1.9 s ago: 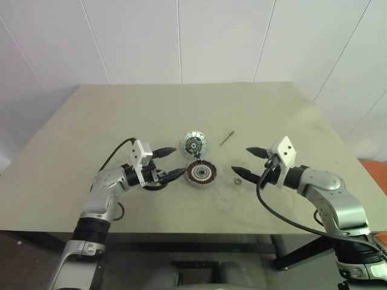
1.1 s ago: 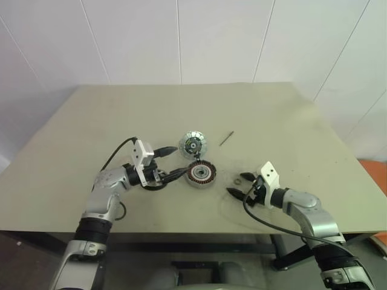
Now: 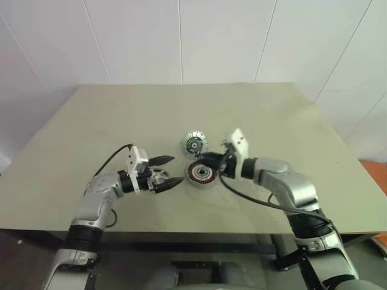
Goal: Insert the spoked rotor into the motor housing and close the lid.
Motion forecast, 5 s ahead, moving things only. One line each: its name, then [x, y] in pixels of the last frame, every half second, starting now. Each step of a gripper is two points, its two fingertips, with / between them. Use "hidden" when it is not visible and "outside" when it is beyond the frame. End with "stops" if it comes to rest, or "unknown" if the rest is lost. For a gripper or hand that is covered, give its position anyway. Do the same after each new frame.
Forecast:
small metal bearing ring: [200, 158] [201, 172] stops
right gripper: [198, 155]/[197, 160] [201, 169]/[198, 173] stops

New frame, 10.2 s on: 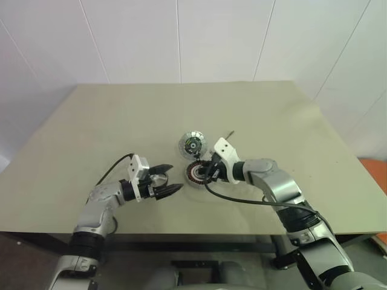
right gripper: [200, 167]/[198, 172] [200, 169]/[198, 173] [200, 169]/[197, 173] [200, 169]/[198, 173] [197, 161]/[196, 165] [195, 157]/[195, 160] [197, 165]/[196, 168] [196, 168]/[195, 171] [198, 164]/[197, 167] [200, 159]/[199, 162] [197, 157]/[196, 160]

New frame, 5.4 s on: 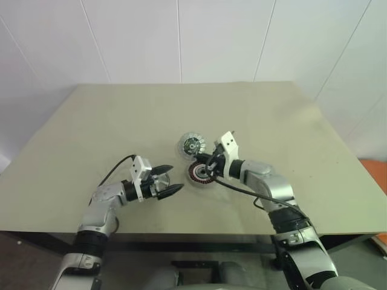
spoked rotor: [155, 179] [154, 180] [152, 181] [155, 180] [155, 181] [159, 173] [177, 160] [201, 163] [202, 166] stops
left gripper: [174, 167]/[184, 184] [161, 168]/[170, 184] [144, 172]/[148, 183] [146, 177]/[148, 182] [143, 183]/[144, 185] [146, 176]/[147, 179] [165, 163]/[166, 166] [188, 162]/[189, 166] [190, 165]/[190, 169] stops
right gripper: [194, 155]/[193, 158] [197, 160]/[196, 163] [199, 164]/[198, 167] [202, 163]/[201, 165] [204, 162]/[203, 165] [207, 163]/[207, 165] [215, 166]/[214, 168] [223, 169]/[223, 171] stops

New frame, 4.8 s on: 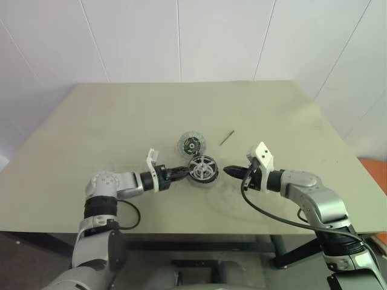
left gripper: [191, 167]/[192, 171] [191, 167]/[192, 171] [194, 165]/[192, 170] [188, 151]/[186, 155] [196, 151]/[196, 153] [206, 154]/[206, 156] [211, 155]/[211, 157] [216, 159]/[216, 162] [204, 160]/[204, 162] [184, 159]/[185, 162] [171, 165]/[172, 167]
right gripper: [224, 169]/[223, 170] [223, 169]/[223, 170] [223, 168]/[223, 170] [222, 167]/[222, 169] [221, 166]/[221, 168] [219, 164]/[219, 167] [219, 163]/[218, 165] [217, 161]/[217, 164] [209, 165]/[209, 167] [210, 170]/[209, 173] [217, 168]/[218, 183]

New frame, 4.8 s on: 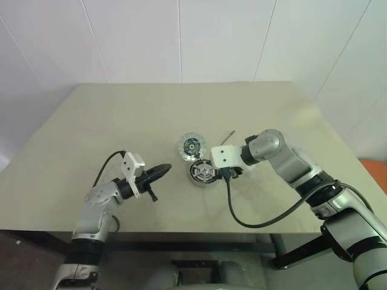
spoked rotor: [204, 172] [204, 172] [203, 171] [202, 170] [202, 169] [201, 169] [196, 166] [190, 166] [187, 166] stops
motor housing with copper coils: [204, 173] [204, 173] [203, 172] [201, 172] [201, 171] [201, 171] [196, 168] [190, 168] [187, 169] stops
round lid with circuit board: [192, 146] [192, 146] [192, 144] [195, 144] [206, 146] [217, 148] hidden hidden hidden [217, 161] [217, 161]
right gripper: [216, 174]/[215, 177] [218, 162]/[220, 191] [209, 162]/[214, 188] [205, 161]/[208, 182] [205, 161]/[201, 179] [205, 161]/[194, 176] [191, 157]/[185, 170] [184, 151]/[177, 164] [189, 123]/[176, 144] [215, 110]/[204, 132] [252, 155]/[250, 160]

